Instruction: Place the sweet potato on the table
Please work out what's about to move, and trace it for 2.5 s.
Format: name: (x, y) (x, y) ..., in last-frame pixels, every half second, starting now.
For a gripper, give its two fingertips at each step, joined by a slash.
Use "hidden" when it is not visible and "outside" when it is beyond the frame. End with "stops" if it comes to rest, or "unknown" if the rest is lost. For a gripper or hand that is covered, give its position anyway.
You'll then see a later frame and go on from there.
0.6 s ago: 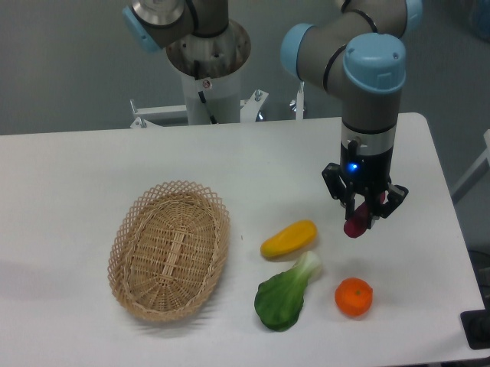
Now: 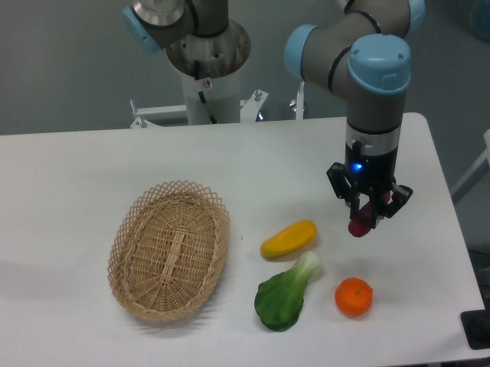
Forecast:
purple sweet potato: (368, 215) (370, 212) (372, 208) (363, 207) (354, 206) (346, 199)
gripper: (372, 224)/(358, 218) (385, 210)/(372, 204) (386, 213)/(376, 206) (364, 214)/(354, 206) (383, 220)/(351, 197) (422, 224)/(382, 203)

